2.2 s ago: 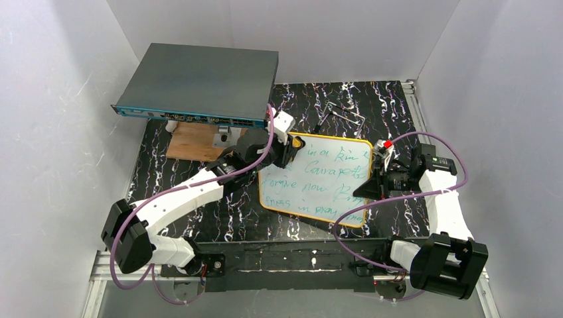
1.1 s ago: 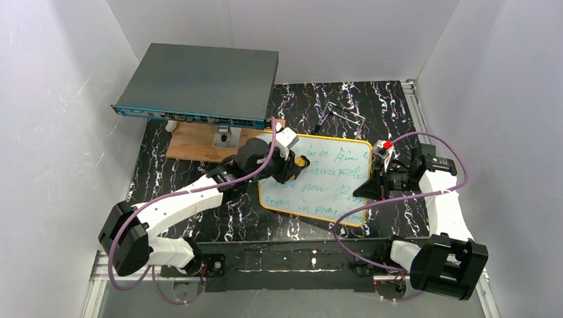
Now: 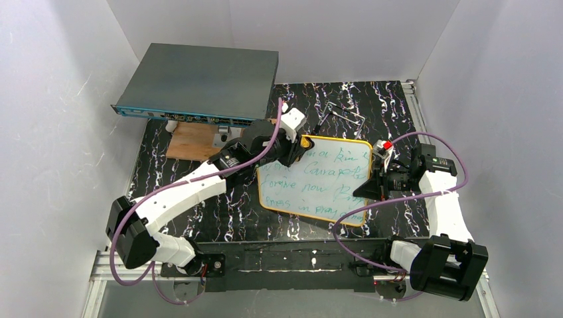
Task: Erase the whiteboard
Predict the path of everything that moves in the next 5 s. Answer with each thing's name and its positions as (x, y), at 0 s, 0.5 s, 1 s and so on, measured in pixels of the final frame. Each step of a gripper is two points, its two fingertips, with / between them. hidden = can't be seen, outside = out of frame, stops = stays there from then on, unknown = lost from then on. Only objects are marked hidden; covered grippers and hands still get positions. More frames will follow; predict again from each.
yellow and black eraser: (302, 148) (303, 156) (303, 169) (309, 155) (306, 155) (302, 163) (308, 167) stops
robot's left gripper: (302, 146)/(304, 148) (304, 152)/(307, 155) (303, 166)/(305, 168) (309, 149)/(311, 151) (303, 152)/(306, 155) (304, 161)/(306, 164) (308, 165)/(310, 167) (312, 152)/(314, 155) (308, 154)/(311, 156) (305, 165)/(307, 167) (313, 162)/(314, 165)

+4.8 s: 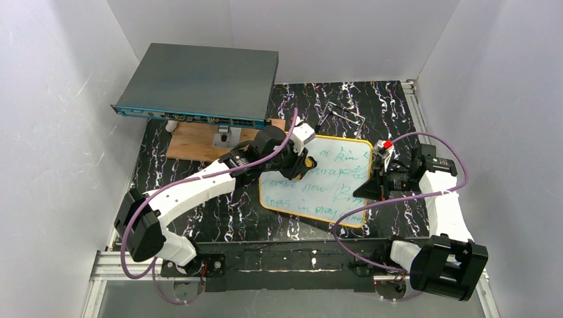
yellow and black eraser: (304, 168) (313, 162) (318, 160) (315, 166) (314, 168) (317, 163) (319, 158) (315, 169) (320, 165) (316, 160) (313, 163)
robot's left gripper: (306, 166)/(308, 168) (316, 159)/(318, 161) (318, 156)/(320, 158) (314, 165)/(316, 168) (315, 166)/(317, 168) (322, 149)/(324, 152) (317, 158)/(319, 160) (314, 167)/(316, 170) (322, 159)/(324, 161) (317, 153)/(320, 155) (307, 164)/(309, 166)

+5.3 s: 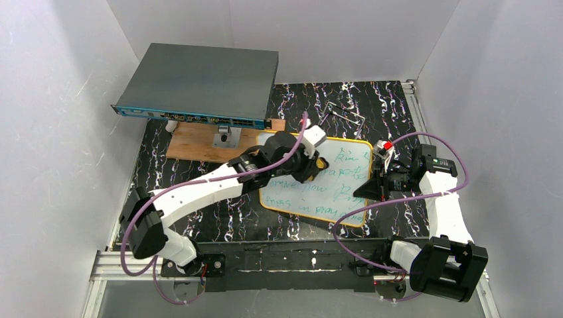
yellow and black eraser: (316, 170) (331, 168) (318, 160) (335, 165) (330, 165) (329, 168) (337, 172) (328, 163) (331, 163) (335, 162) (330, 156)
robot's left gripper: (317, 167)/(319, 169) (332, 164)/(334, 166) (314, 156)/(317, 158) (339, 162)/(341, 165) (327, 161)/(329, 163) (330, 163)/(332, 166) (341, 167)/(342, 170) (330, 159)/(332, 162) (328, 158)/(330, 161) (334, 159)/(336, 161) (335, 156)/(337, 158)

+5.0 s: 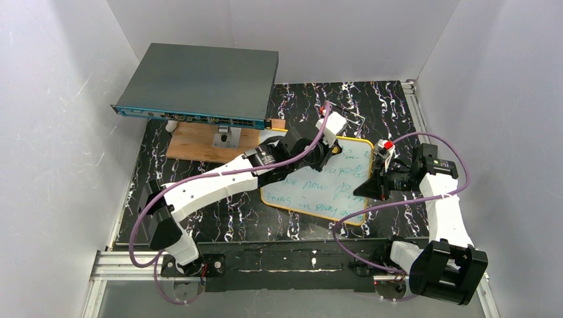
yellow and black eraser: (330, 156) (336, 163) (337, 161) (332, 155) (338, 167) (343, 161) (333, 160) (345, 171) (352, 168) (337, 167) (340, 173)
robot's left gripper: (328, 150)/(331, 152) (337, 159)/(338, 162) (340, 154)/(342, 156) (329, 149)/(331, 151) (338, 163)/(340, 166) (341, 154)/(343, 157) (329, 153)/(331, 156) (347, 167)/(348, 169) (349, 161)/(351, 164) (334, 163)/(336, 165) (342, 170)/(344, 173)

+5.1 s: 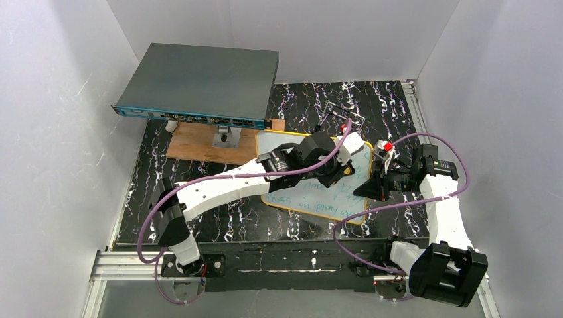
yellow and black eraser: (341, 174) (349, 170) (342, 162) (336, 159) (346, 166) (355, 173) (357, 169) (359, 165) (359, 167) (358, 170) (360, 163)
robot's left gripper: (341, 170)/(343, 173) (351, 164)/(353, 167) (334, 152)/(336, 154) (339, 153)/(341, 156) (359, 158)/(360, 161) (354, 172)/(355, 175) (356, 163)/(357, 166) (360, 156)/(361, 159) (355, 173)/(356, 176) (358, 162)/(359, 165) (359, 158)/(360, 161)

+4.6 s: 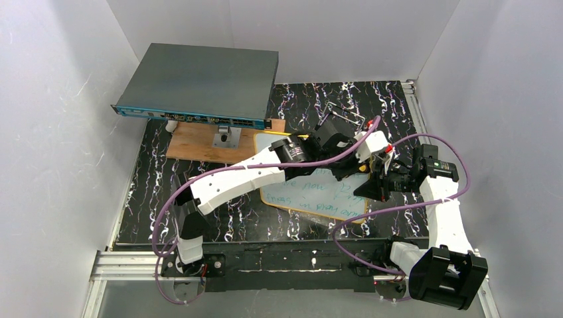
yellow and black eraser: (358, 170) (360, 162) (360, 169) (359, 177) (359, 184) (363, 181) (363, 176) (362, 173) (362, 170) (362, 166) (362, 163)
robot's left gripper: (356, 164)/(358, 167) (360, 156)/(361, 159) (358, 164)/(359, 167) (357, 167)/(357, 170) (356, 167)/(357, 170) (360, 156)/(361, 159) (360, 155)/(361, 158) (358, 154)/(359, 157) (356, 153)/(357, 156) (354, 156)/(356, 158) (356, 158)/(358, 160)

